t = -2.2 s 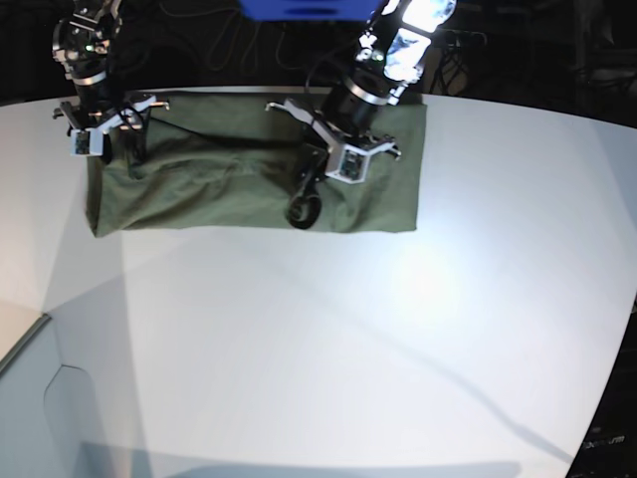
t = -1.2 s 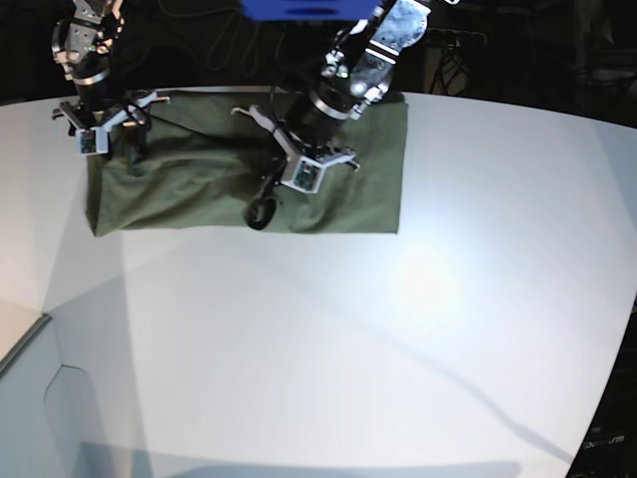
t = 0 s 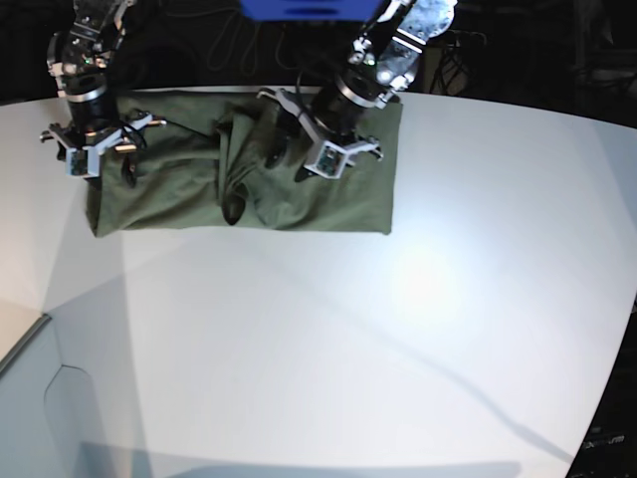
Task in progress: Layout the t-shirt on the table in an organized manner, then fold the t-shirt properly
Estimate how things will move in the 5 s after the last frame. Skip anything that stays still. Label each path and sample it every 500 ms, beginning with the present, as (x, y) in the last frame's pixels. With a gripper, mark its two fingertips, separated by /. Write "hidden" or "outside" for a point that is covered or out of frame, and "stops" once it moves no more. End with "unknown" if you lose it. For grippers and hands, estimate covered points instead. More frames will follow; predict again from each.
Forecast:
olive green t-shirt: (244, 163) (244, 163) (244, 163) (237, 160) (233, 158) (231, 157) (232, 160) (235, 172) (238, 176) (239, 178) (241, 183)
robot's left gripper: (299, 174)/(274, 162) (216, 137)/(205, 125) (314, 209)/(300, 201) (291, 148)/(278, 139) (229, 153)/(218, 142) (243, 186)/(231, 175) (354, 192)/(340, 185) (358, 234)/(345, 228) (360, 238)/(347, 232) (362, 240)/(349, 235) (385, 285)/(370, 282)
robot's right gripper: (132, 181)/(103, 183) (108, 190)/(77, 190) (105, 188)/(75, 188) (108, 189)/(77, 189) (108, 189)/(77, 189) (107, 188)/(77, 188) (110, 197)/(76, 196) (119, 187)/(85, 184) (115, 185)/(84, 179) (123, 182)/(111, 180) (111, 193)/(107, 193)

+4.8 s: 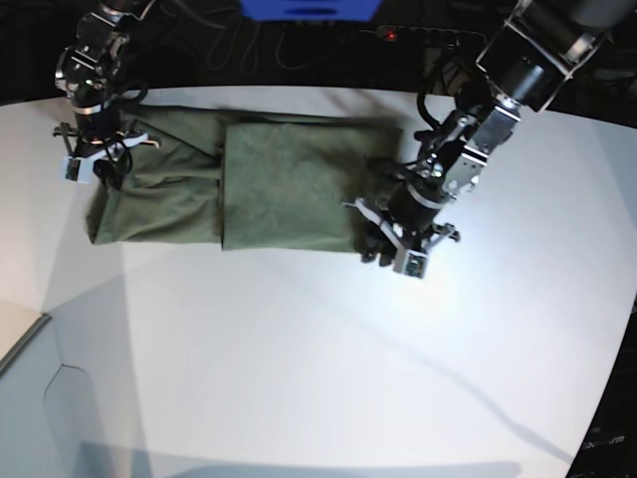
olive green t-shirt: (240, 180) (243, 186) (273, 191) (322, 187) (338, 185) (339, 184) (344, 183) (351, 182) stops
robot's left gripper: (381, 259)/(367, 256) (437, 258)/(423, 258) (451, 241)/(438, 241) (448, 214)/(434, 214) (447, 211)/(433, 210) (449, 211)/(435, 211) (455, 216)/(441, 215) (463, 214)/(449, 214) (541, 221)/(528, 224) (570, 225)/(558, 229) (570, 223)/(557, 227)
robot's right gripper: (118, 182)/(114, 182) (122, 216)/(118, 216) (230, 223)/(226, 225) (321, 217)/(317, 219) (378, 198)/(374, 201) (384, 198)/(381, 201) (392, 200)/(389, 204) (408, 186)/(398, 200) (390, 229)/(364, 256) (317, 175)/(289, 193) (417, 88)/(400, 117)

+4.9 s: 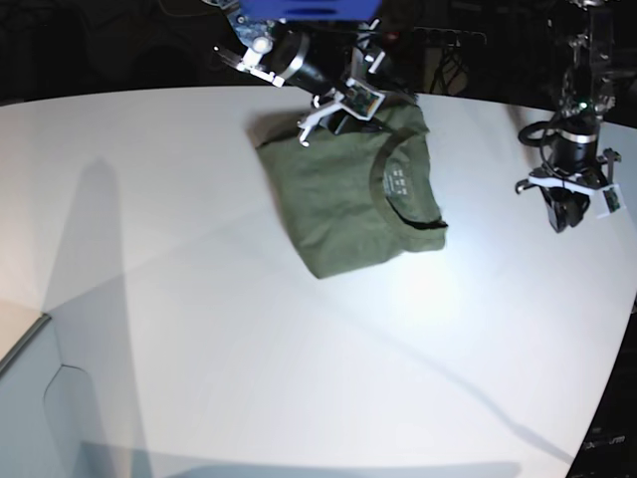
olive green t-shirt: (352, 185) (352, 185) (352, 185) (352, 185) (351, 187) (345, 198) (343, 202) (343, 203) (344, 203) (344, 202) (335, 205)
robot's left gripper: (570, 223)/(557, 227) (565, 217)/(552, 221) (469, 175)/(442, 186) (429, 171)/(402, 184) (421, 162)/(396, 174) (395, 180)/(390, 182) (400, 192)/(394, 192) (404, 189)/(399, 189) (404, 189)/(399, 189) (404, 190)/(399, 190) (392, 207)/(387, 206)
robot's right gripper: (412, 91)/(394, 119) (377, 106)/(356, 133) (311, 156)/(285, 179) (299, 160)/(273, 182) (293, 162)/(267, 184) (294, 202)/(266, 223) (332, 257)/(315, 270) (311, 252)/(305, 256) (284, 258)/(277, 262) (301, 186)/(295, 190) (233, 205)/(226, 209)

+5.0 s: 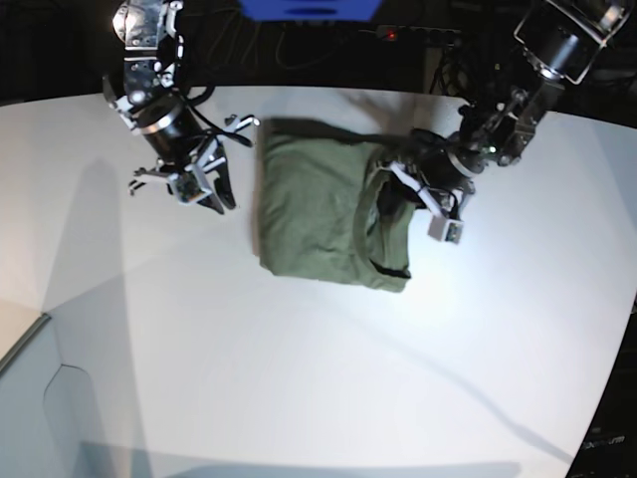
olive green t-shirt: (335, 205) (306, 206) (274, 202) (263, 194) stops
robot's left gripper: (392, 207)/(387, 206) (337, 234)/(335, 228) (285, 246)/(285, 240) (276, 241)/(276, 235) (277, 241)/(277, 235) (278, 251)/(279, 229) (282, 323)/(277, 283) (446, 325)/(424, 300) (533, 124)/(533, 124) (445, 27)/(445, 27) (438, 31)/(438, 31)
robot's right gripper: (233, 205)/(226, 209) (221, 206)/(213, 209) (183, 200)/(176, 202) (176, 198)/(168, 200) (177, 197)/(169, 199) (177, 197)/(169, 199) (177, 195)/(170, 197) (170, 153)/(162, 155) (153, 81)/(151, 82) (200, 20)/(199, 20) (230, 26)/(229, 26)

